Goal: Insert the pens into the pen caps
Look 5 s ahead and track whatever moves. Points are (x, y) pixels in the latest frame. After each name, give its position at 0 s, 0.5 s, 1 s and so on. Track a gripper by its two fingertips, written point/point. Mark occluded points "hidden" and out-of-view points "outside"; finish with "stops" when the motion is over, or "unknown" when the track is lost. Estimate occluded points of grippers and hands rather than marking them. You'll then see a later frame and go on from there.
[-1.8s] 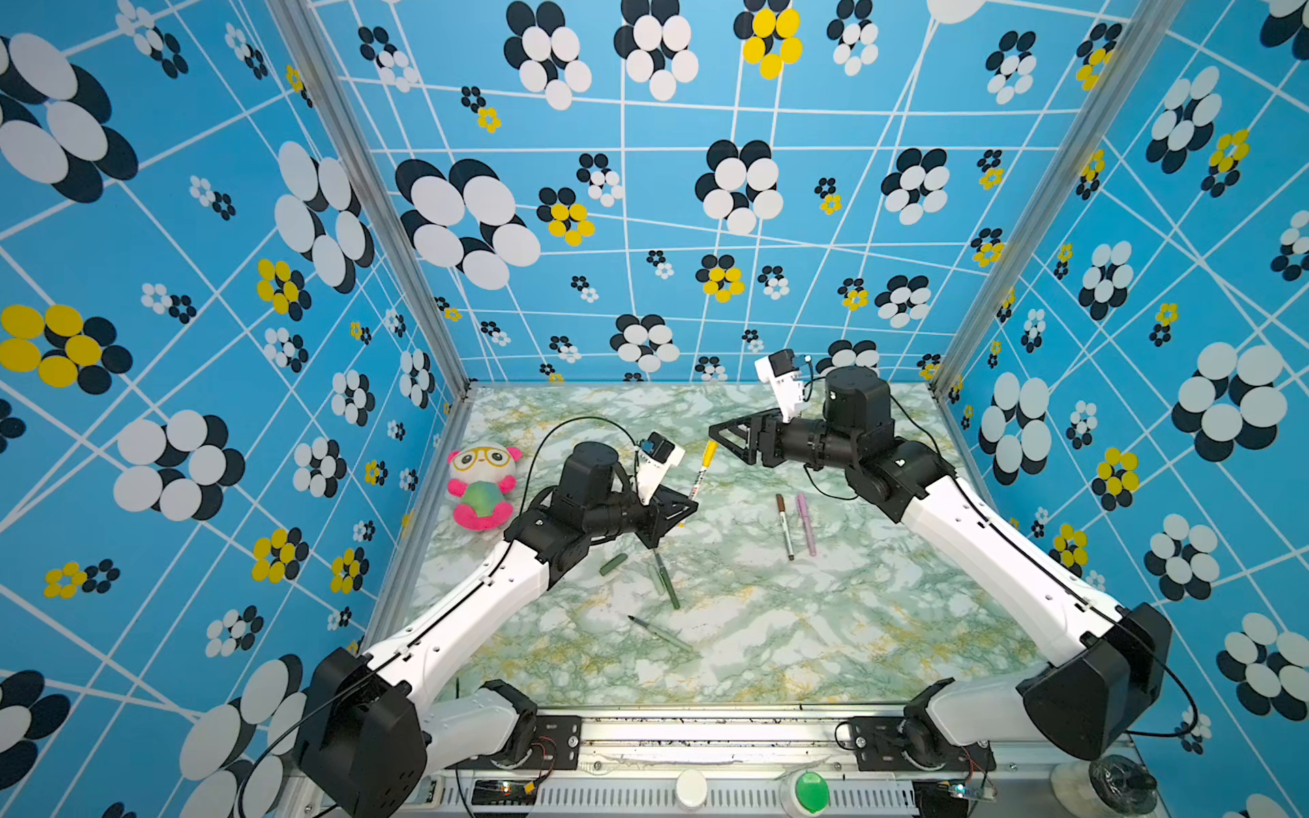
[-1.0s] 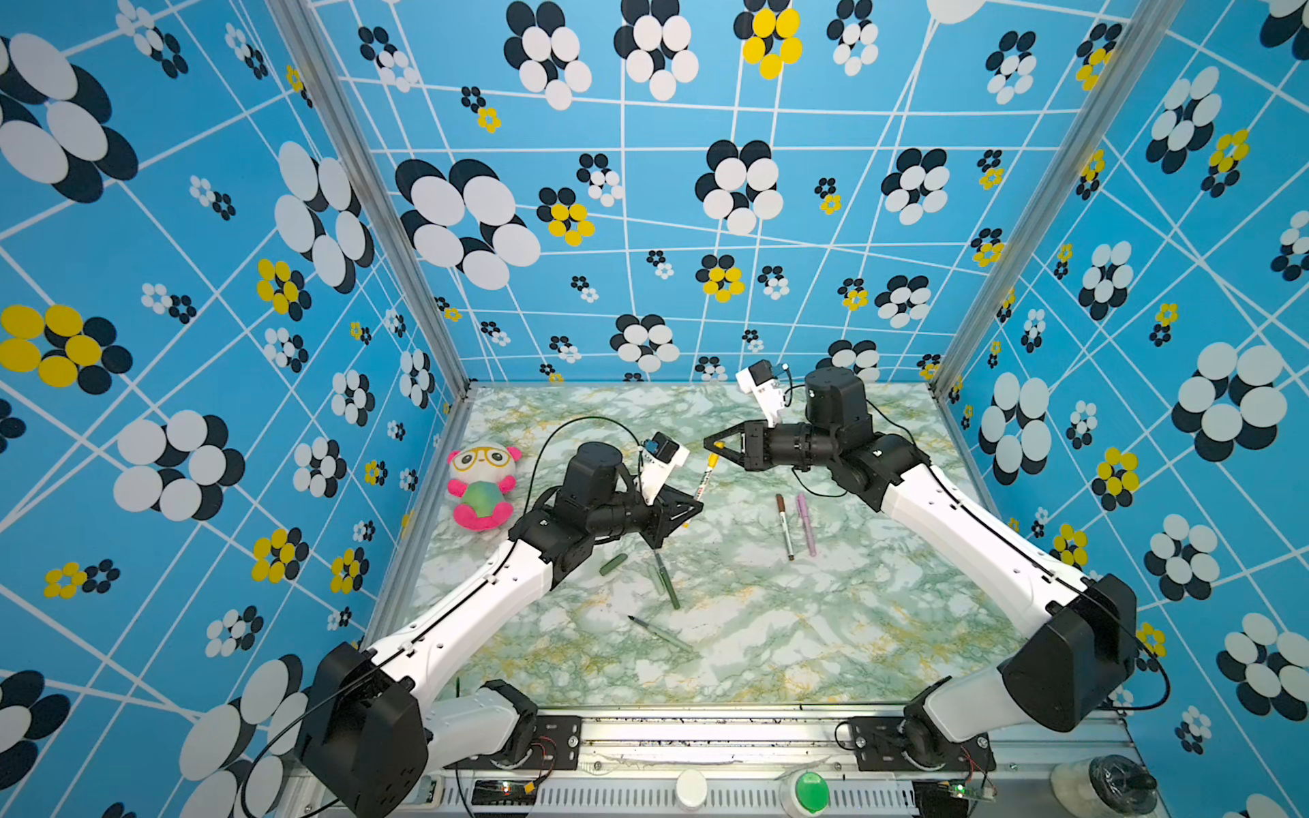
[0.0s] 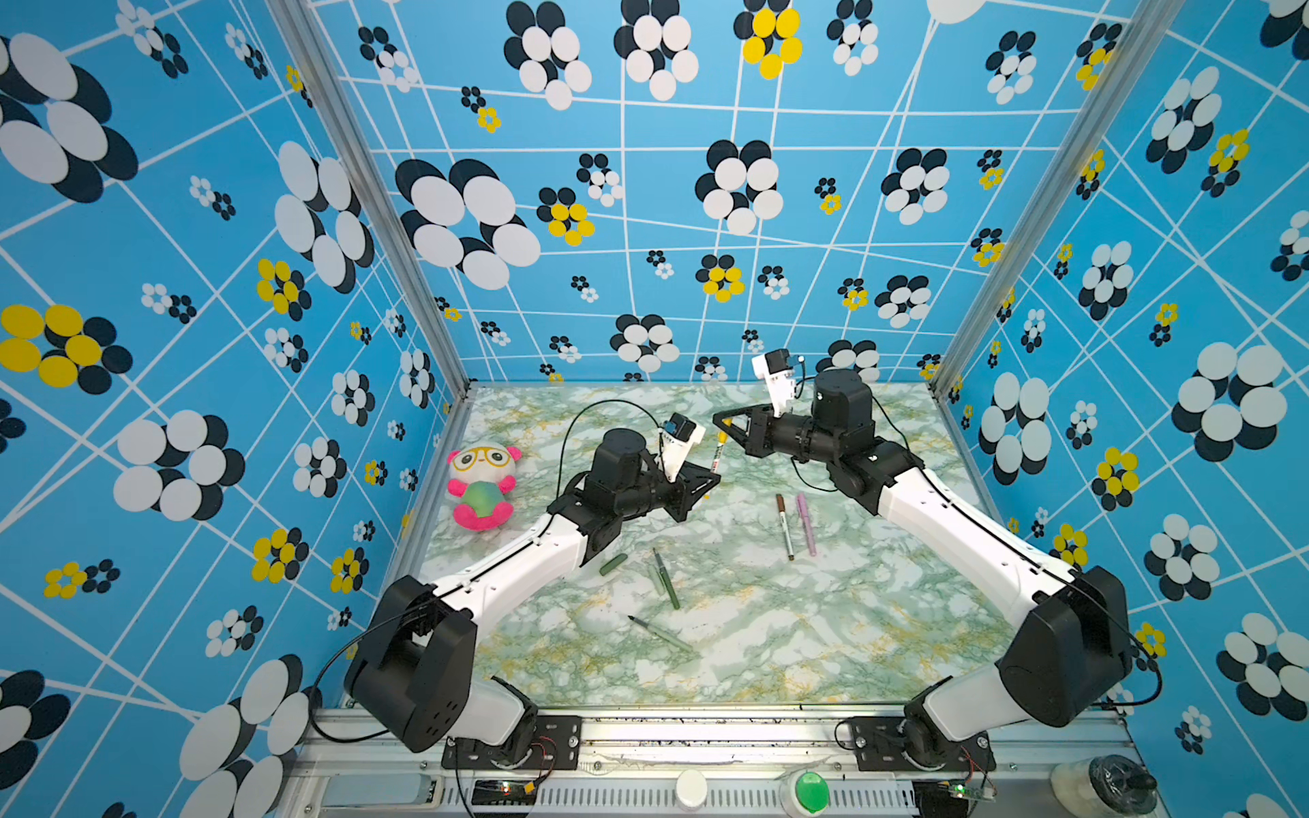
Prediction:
white pen with yellow end: (714, 458) (720, 446) (713, 451) (710, 455) (712, 456) (717, 456) (736, 466) (752, 515) (757, 523) (759, 531) (757, 535)
robot's left gripper: (716, 472)/(720, 475) (720, 460)/(724, 463) (716, 476)/(720, 478) (716, 473)/(720, 474) (718, 468)/(722, 469) (715, 467)/(724, 469) (699, 505)/(722, 519) (691, 503)/(716, 518) (689, 502)/(714, 517) (686, 498)/(715, 515) (683, 493)/(713, 511)
robot's right gripper: (712, 423)/(714, 422) (718, 408)/(721, 407) (720, 408)/(737, 408) (715, 439)/(730, 438) (700, 451)/(708, 451) (705, 448)/(708, 448) (734, 465)/(737, 465) (746, 517)/(750, 517) (754, 524)/(757, 524) stops

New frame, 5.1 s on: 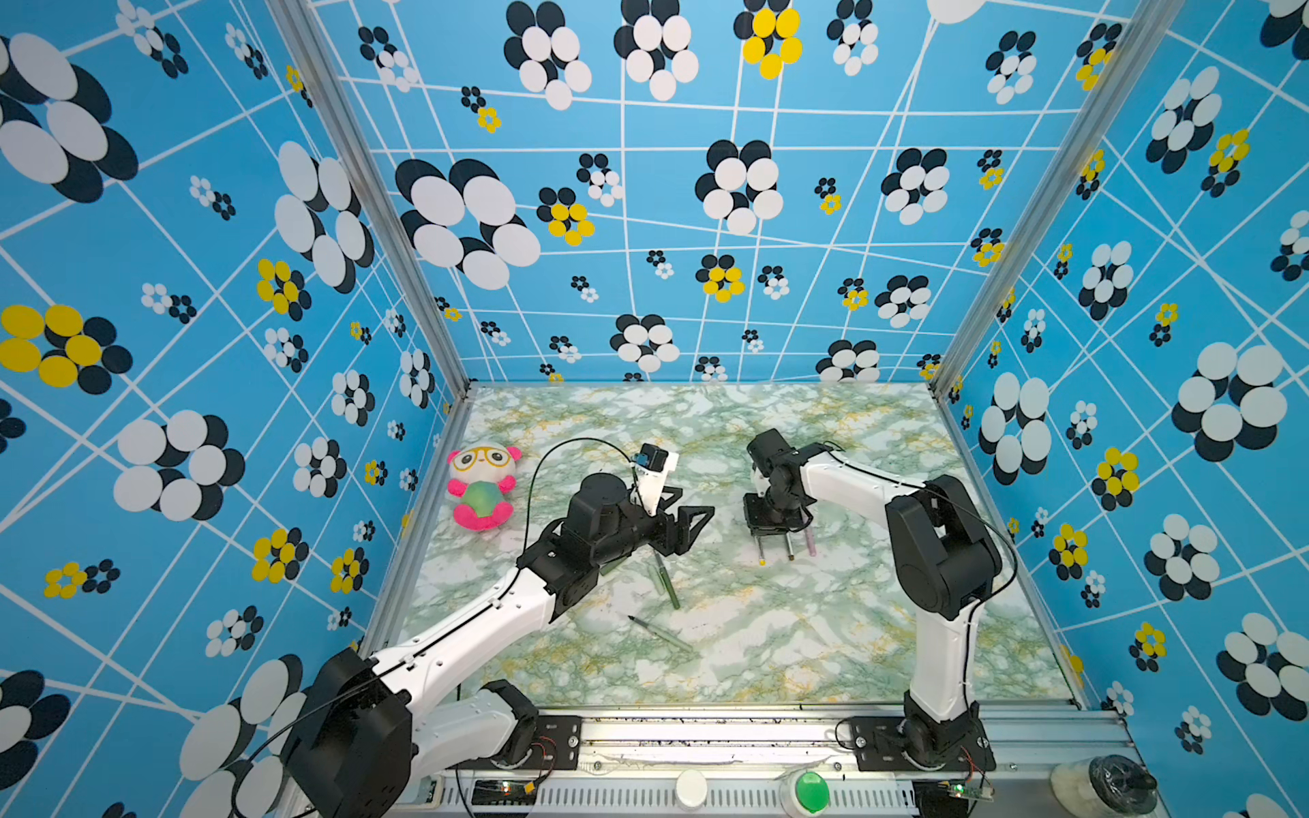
dark green pen: (665, 575) (665, 575) (665, 575) (665, 575) (665, 575) (665, 575) (666, 575) (673, 572) (674, 545) (663, 472) (651, 482)
robot's left gripper: (683, 493)/(713, 511) (683, 493)/(713, 511) (683, 493)/(713, 511) (649, 475)/(694, 493) (543, 505)/(588, 489) (540, 519)/(583, 500) (539, 520)/(583, 501) (540, 520)/(584, 501) (554, 515)/(599, 504) (615, 504)/(645, 504) (642, 506)/(664, 507)
robot's right gripper: (753, 533)/(761, 533) (752, 533)/(761, 533) (753, 533)/(762, 533) (744, 502)/(759, 503) (669, 558)/(685, 551) (659, 564)/(674, 556) (661, 571)/(674, 563) (666, 567)/(671, 564) (673, 529)/(677, 527) (657, 460)/(660, 460) (646, 473)/(649, 473)

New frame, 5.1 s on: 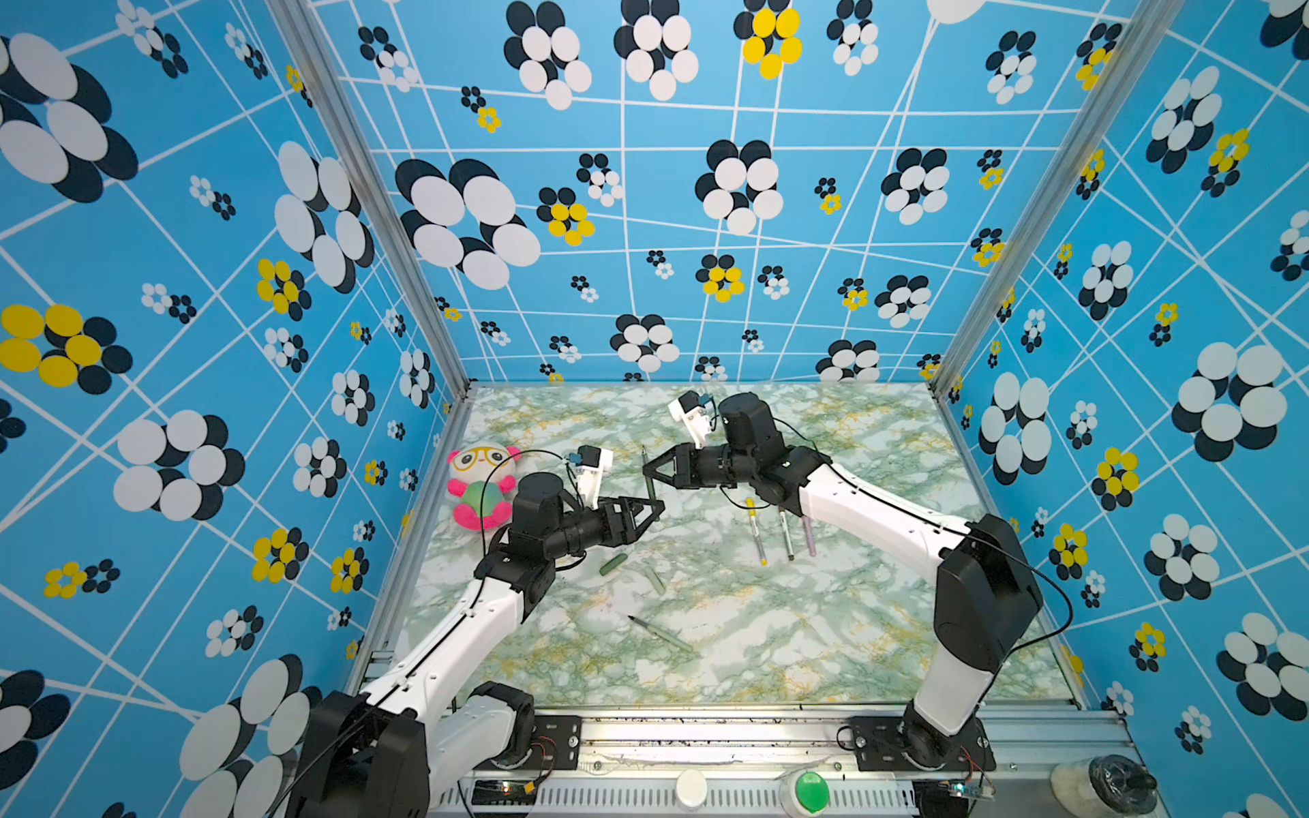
dark green pen: (648, 483) (644, 485) (644, 486) (625, 490) (566, 498) (537, 509) (541, 518) (542, 522) (542, 524) (558, 524) (608, 521)
robot's left gripper: (643, 506)/(664, 506) (649, 502)/(660, 502) (653, 499)/(656, 499) (646, 500)/(649, 500) (565, 513)/(571, 511) (543, 517)/(550, 516) (548, 528)/(554, 527) (549, 531)/(555, 531) (549, 534)/(555, 533) (555, 536)/(561, 535) (615, 533)/(620, 533)
robot's right gripper: (644, 470)/(646, 470) (639, 471)/(641, 472) (640, 472)/(642, 472) (636, 472)/(644, 473) (625, 493)/(647, 497) (616, 518)/(639, 529) (606, 560)/(626, 571) (607, 559)/(619, 566) (607, 558)/(612, 561) (618, 531)/(623, 533) (676, 461)/(681, 463)

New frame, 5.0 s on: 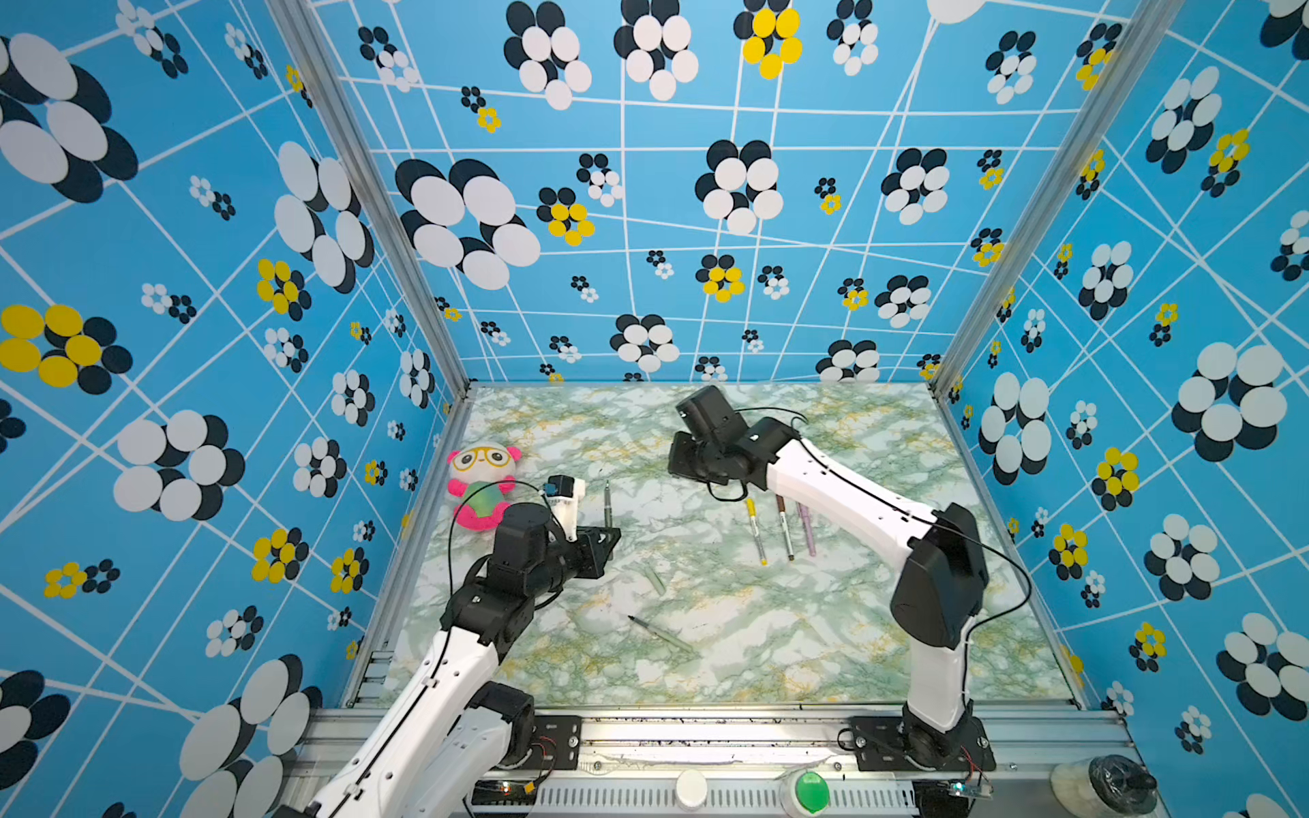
dark green pen: (608, 521) (671, 521) (687, 517) stops
dark green pen cap: hidden (728, 462) (708, 454) (704, 460) (702, 462) stops
robot's left gripper: (615, 533)/(620, 533) (676, 537)/(681, 539) (691, 534)/(695, 536) stops
robot's right gripper: (676, 461)/(681, 463) (727, 458)/(731, 460) (707, 448)/(710, 450) (703, 455)/(706, 457) (699, 456)/(702, 458) stops

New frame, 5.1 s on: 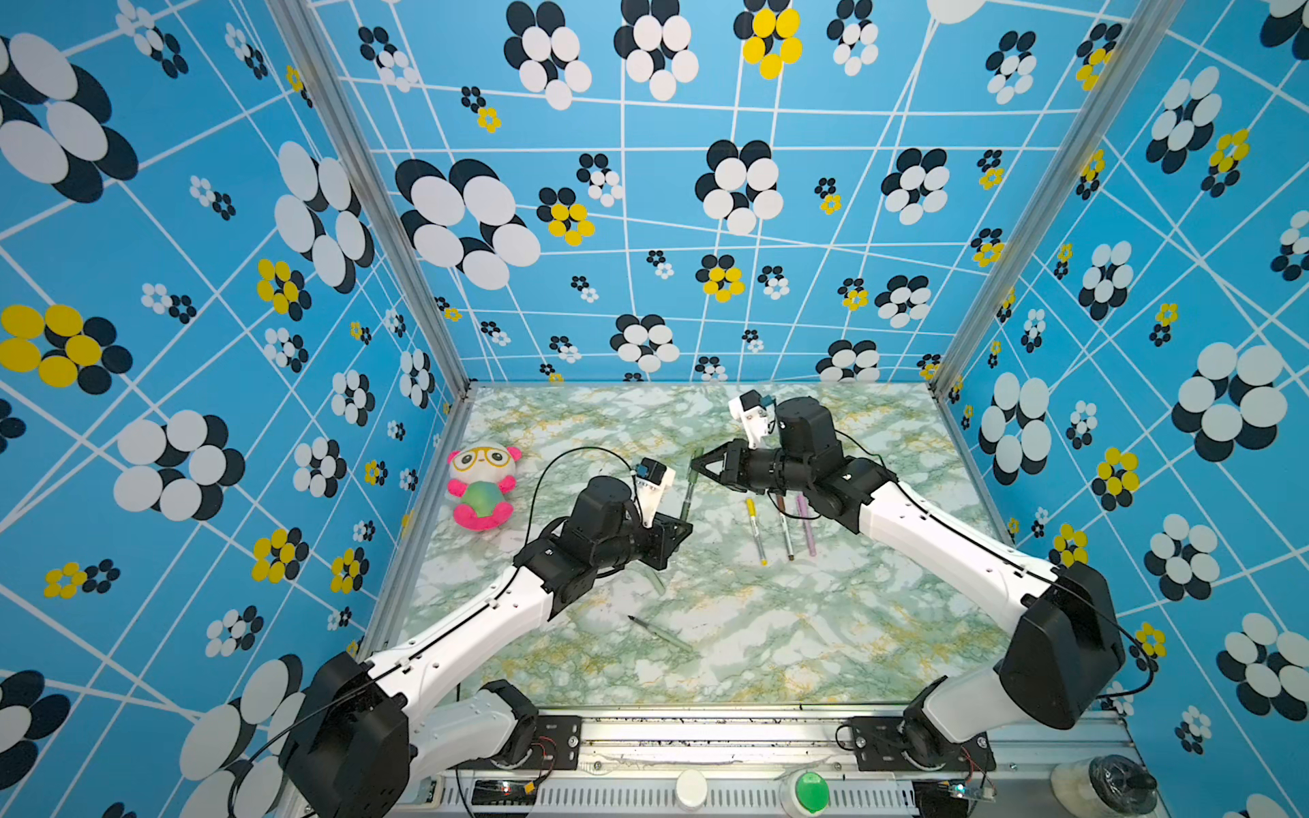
dark green pen: (683, 513) (679, 511) (673, 511) (675, 501) (677, 490) (681, 475) (683, 474) (693, 478) (701, 479) (704, 472) (719, 465)
dark green pen cap: (693, 470) (689, 470) (681, 476) (683, 468) (685, 457) (688, 441) (688, 440) (697, 444) (705, 446) (708, 441) (723, 430)
robot's left gripper: (686, 526)/(691, 528) (682, 528)/(687, 530) (678, 519)/(683, 521) (680, 505)/(685, 507) (681, 495)/(686, 497) (693, 485)/(698, 487) (687, 488)/(691, 490) (702, 490)/(706, 492) (708, 494)/(711, 497) (707, 494)/(711, 496) (682, 513)/(708, 532)
robot's right gripper: (692, 465)/(695, 466) (686, 471)/(689, 471) (679, 477)/(683, 478) (681, 470)/(684, 470) (681, 462)/(685, 462) (697, 449)/(702, 449) (718, 453)/(729, 453) (714, 472)/(721, 471) (699, 479)/(705, 479) (695, 482)/(698, 482) (714, 461)/(718, 461)

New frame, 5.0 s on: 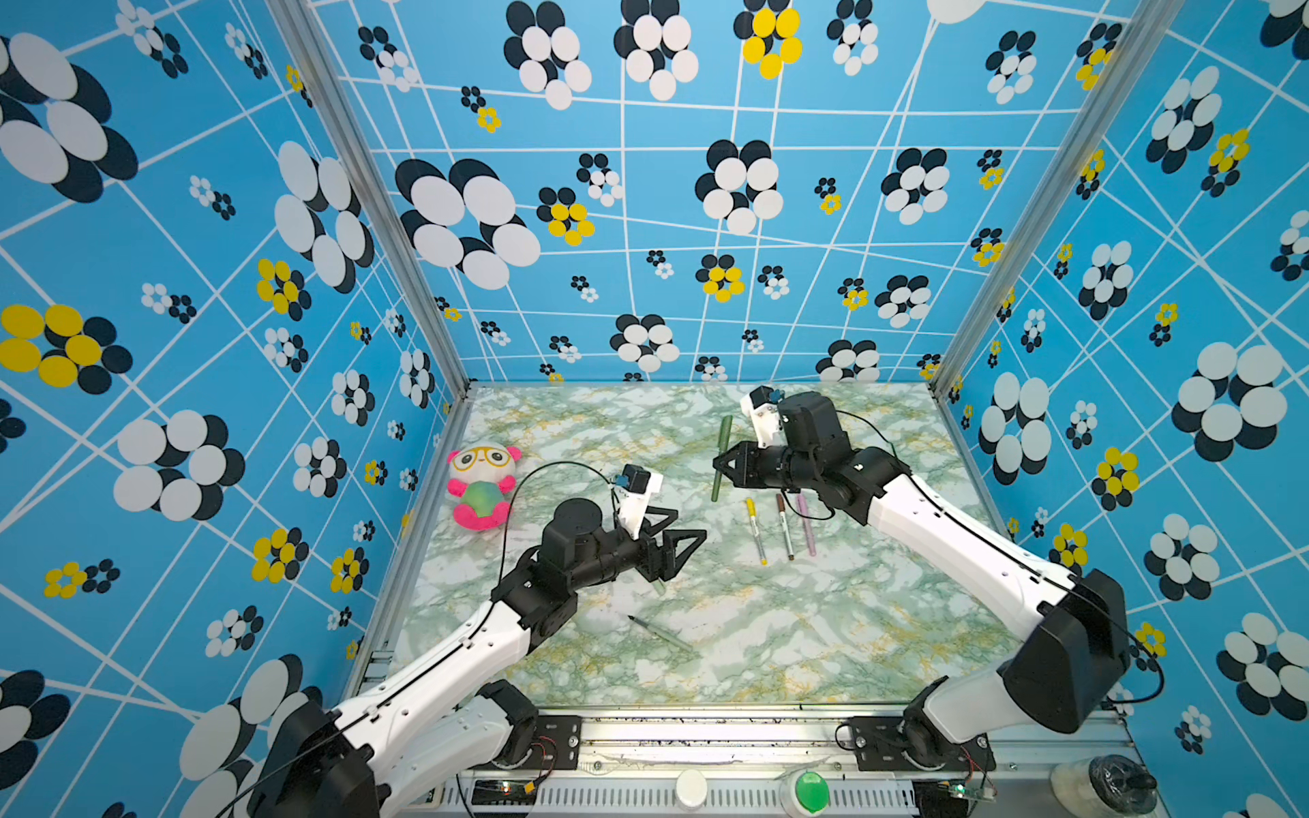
dark green pen: (720, 464) (724, 526) (724, 541) stops
dark green pen cap: (724, 429) (720, 500) (722, 516) (722, 517) (724, 511) (724, 511) (724, 511) (724, 511) (724, 511) (724, 511) hidden
pale green pen: (661, 634) (661, 634) (661, 634) (661, 634) (661, 634) (661, 634) (661, 634) (661, 634) (661, 634) (662, 617) (669, 551)
robot's left gripper: (678, 515)/(705, 535) (667, 518)/(697, 541) (666, 518)/(697, 540) (667, 520)/(697, 541) (667, 519)/(697, 540) (666, 518)/(696, 539) (643, 502)/(682, 523) (562, 525)/(608, 521) (532, 553)/(577, 537) (530, 554)/(575, 537) (544, 537)/(592, 530)
robot's right gripper: (715, 463)/(719, 464) (720, 533)/(724, 534) (718, 545)/(723, 546) (722, 545)/(726, 545) (722, 536)/(727, 537) (720, 535)/(730, 535) (722, 502)/(738, 503) (664, 562)/(679, 551) (649, 634)/(659, 613) (650, 631)/(653, 624) (655, 582)/(658, 579)

